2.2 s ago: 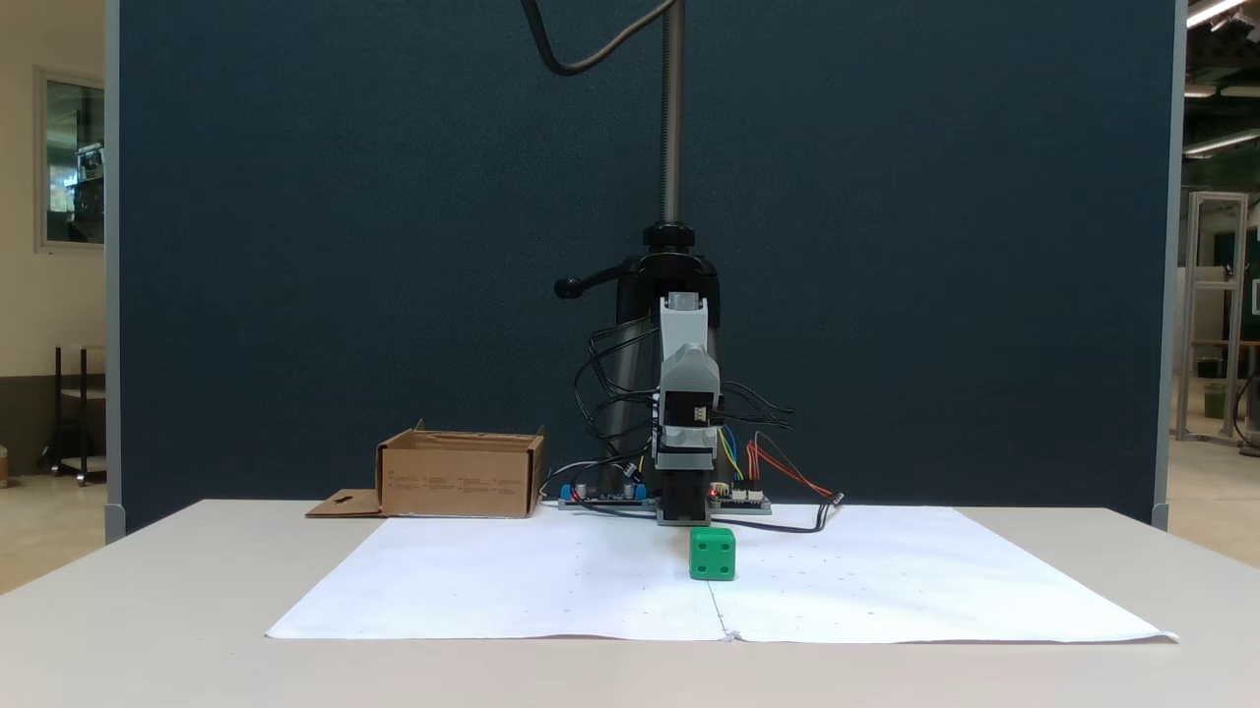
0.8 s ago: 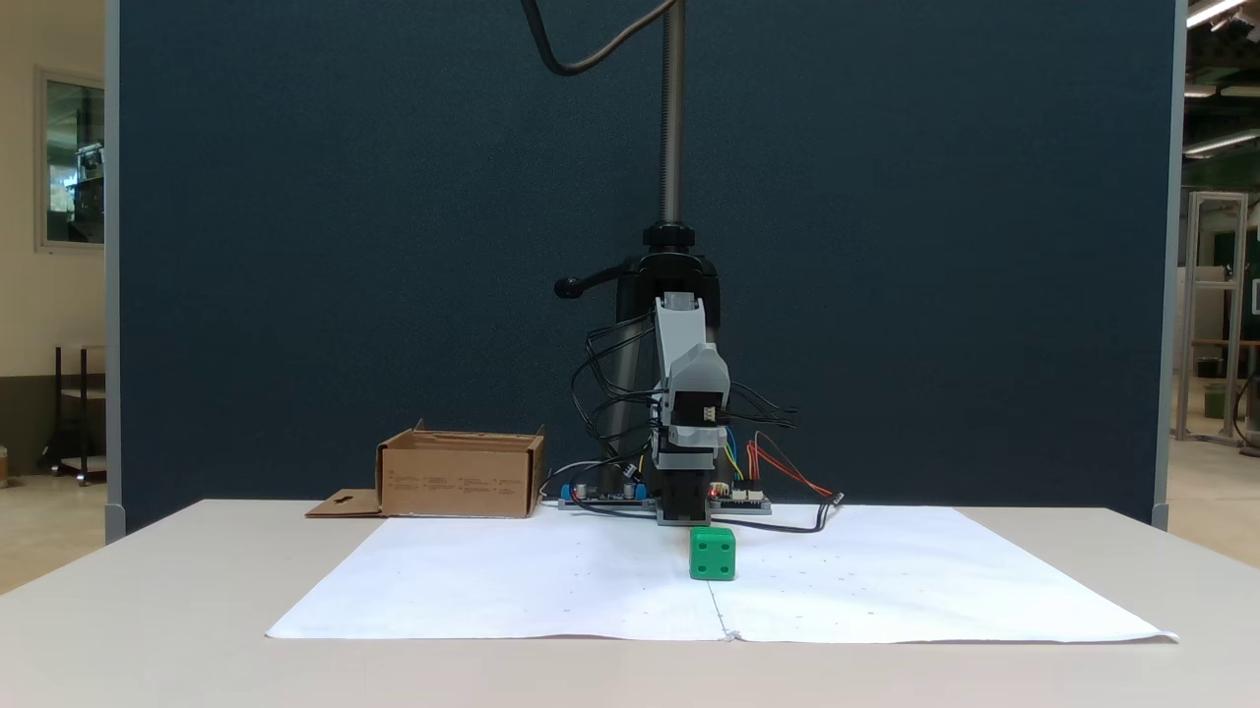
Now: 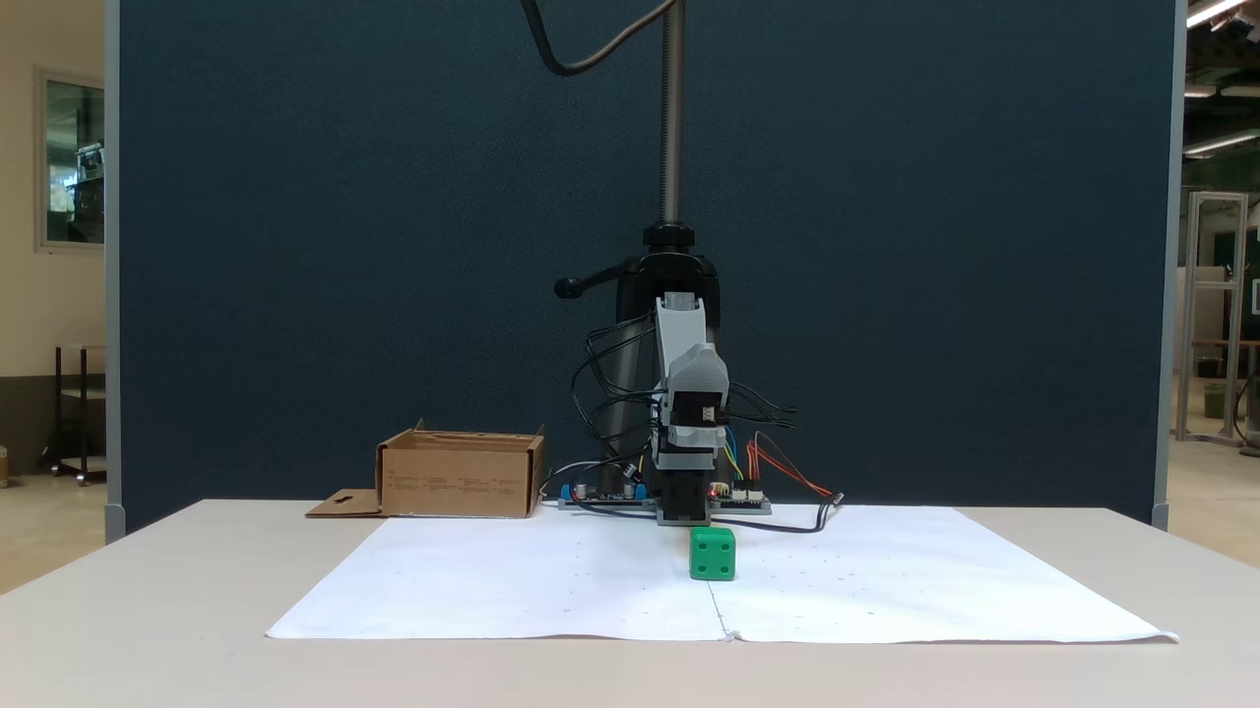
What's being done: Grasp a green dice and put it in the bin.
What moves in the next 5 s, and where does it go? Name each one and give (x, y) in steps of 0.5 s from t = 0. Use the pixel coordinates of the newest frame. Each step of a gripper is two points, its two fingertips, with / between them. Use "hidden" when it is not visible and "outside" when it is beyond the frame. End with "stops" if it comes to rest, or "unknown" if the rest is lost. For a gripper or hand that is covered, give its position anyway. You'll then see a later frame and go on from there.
gripper: (708, 309)/(711, 368) (708, 305)/(711, 364) (710, 280)/(711, 347) (706, 275)/(706, 340) (696, 332)/(702, 373) (693, 404)/(702, 424) (704, 424)/(712, 447) (718, 435)/(719, 456) (717, 469)/(717, 482) (726, 503)/(724, 512) (729, 519)/(727, 528)

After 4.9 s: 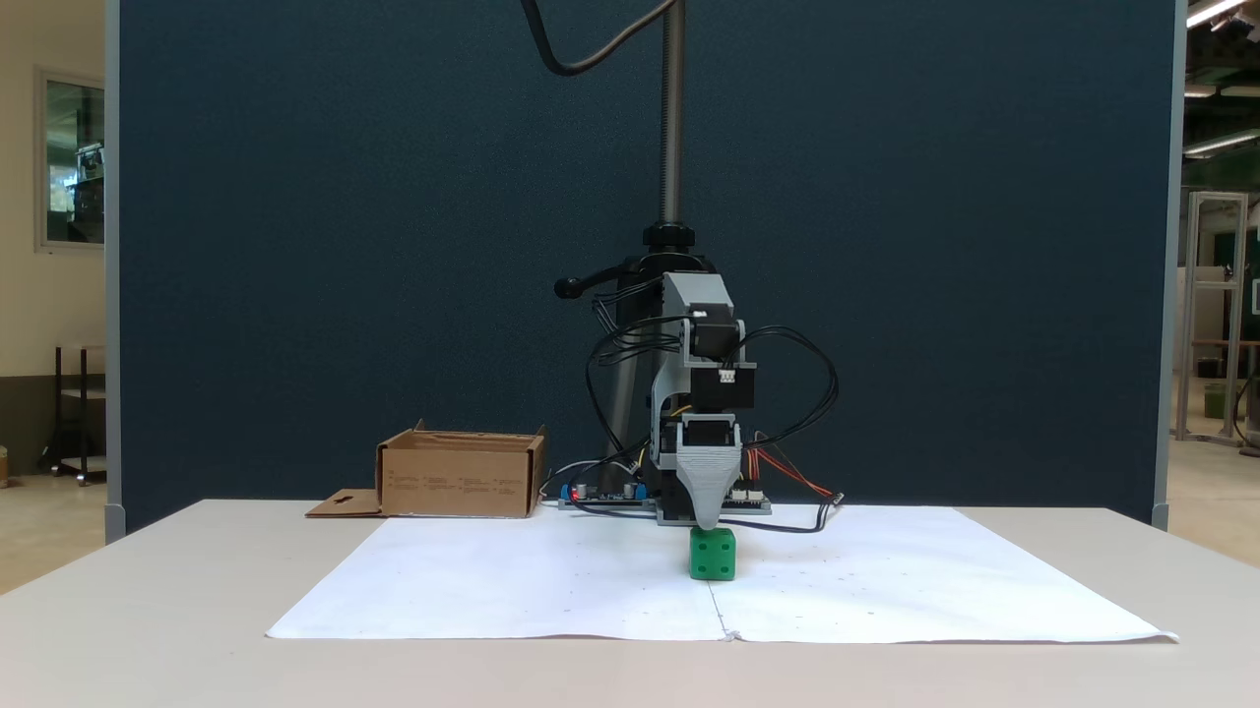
green dice: (713, 553) (713, 553) (713, 553) (713, 553) (712, 553) (711, 553) (650, 497) (590, 441) (530, 385) hidden hidden
gripper: (731, 519)/(728, 528) (730, 522)/(727, 532) (730, 559)/(728, 562) (730, 576)/(728, 575) (726, 581)/(724, 580) (725, 586)/(724, 585) (722, 577)/(722, 578) (706, 417)/(709, 429) (485, 378)/(505, 392) (420, 368)/(444, 379) (417, 392)/(441, 402)

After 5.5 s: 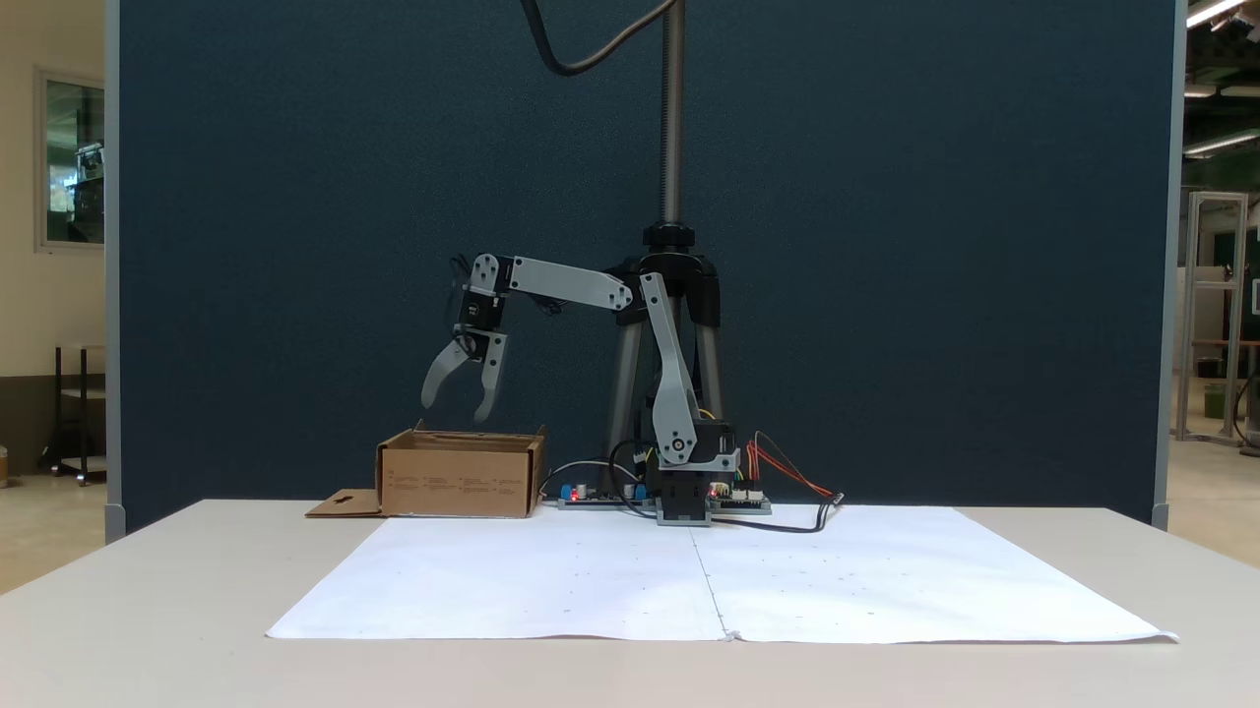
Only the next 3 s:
gripper: (396, 386)/(430, 404) (375, 304)/(417, 343) (565, 264)/(588, 319) (667, 306)/(673, 368) (693, 352)/(695, 417) (722, 351)/(723, 417) (710, 331)/(712, 395)

